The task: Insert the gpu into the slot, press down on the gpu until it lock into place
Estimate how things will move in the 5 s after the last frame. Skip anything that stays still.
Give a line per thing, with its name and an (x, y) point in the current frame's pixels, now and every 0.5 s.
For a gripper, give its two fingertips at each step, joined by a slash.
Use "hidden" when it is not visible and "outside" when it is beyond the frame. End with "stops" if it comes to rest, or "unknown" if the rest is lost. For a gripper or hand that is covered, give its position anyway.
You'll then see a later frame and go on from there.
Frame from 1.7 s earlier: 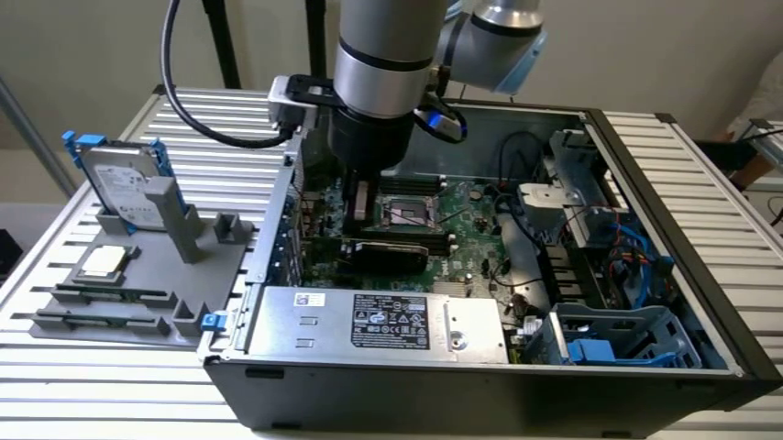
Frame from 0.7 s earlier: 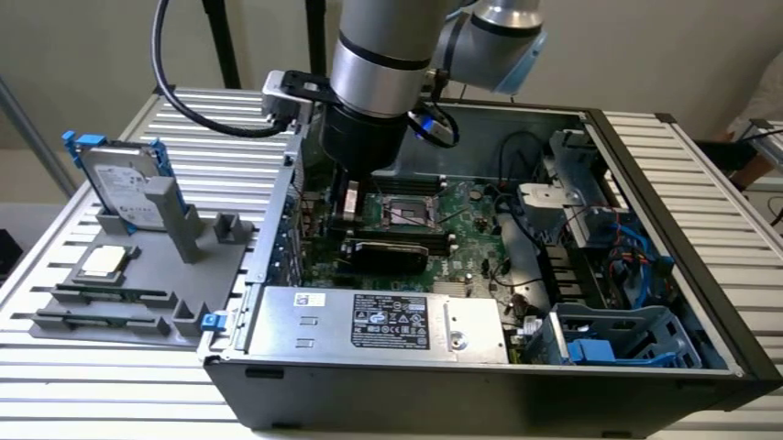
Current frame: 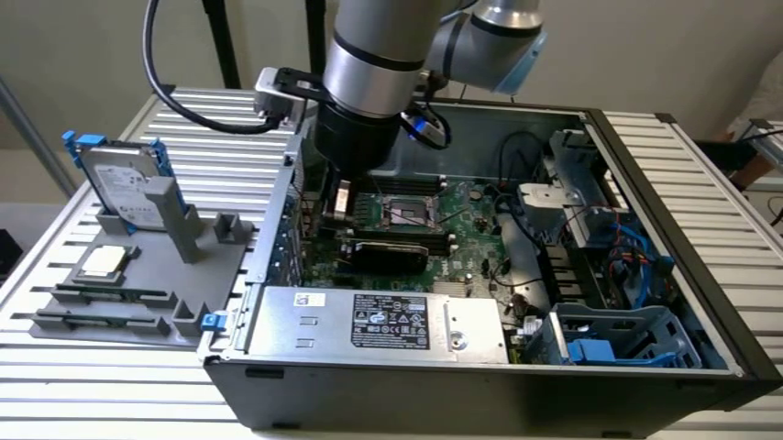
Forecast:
gripper: (325, 233)/(325, 234) (321, 232)/(321, 233) (319, 229)/(319, 229) (317, 228)/(317, 228) (314, 226)/(314, 227) (310, 225)/(310, 226) stops

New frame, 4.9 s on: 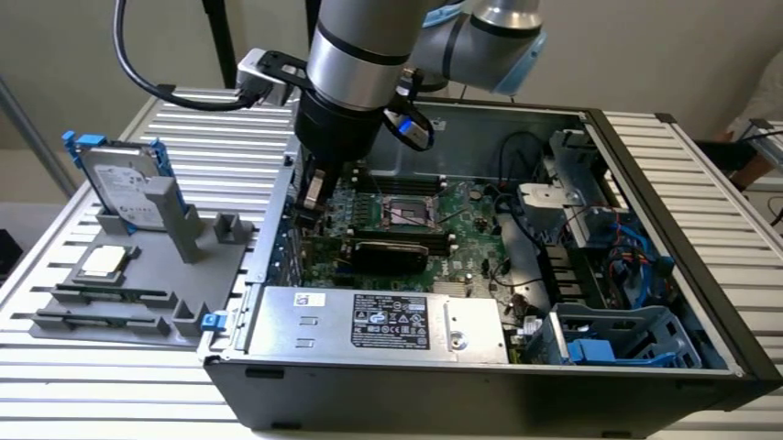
gripper: (306, 222)/(305, 222) (305, 221)/(305, 221) (304, 220)/(304, 220) (303, 219)/(303, 220) (302, 219)/(302, 219) (301, 219)/(301, 219) (300, 219)/(300, 219) (300, 215)/(299, 216) (301, 212)/(301, 212) (310, 212)/(310, 212) (322, 212)/(322, 212)

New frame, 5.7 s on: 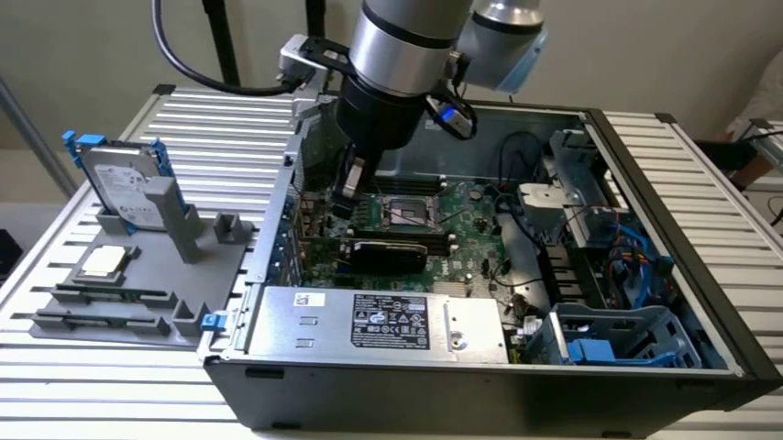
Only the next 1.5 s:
gripper: (341, 212)/(341, 213) (353, 213)/(353, 214) (364, 214)/(364, 215) (367, 214)/(367, 214)

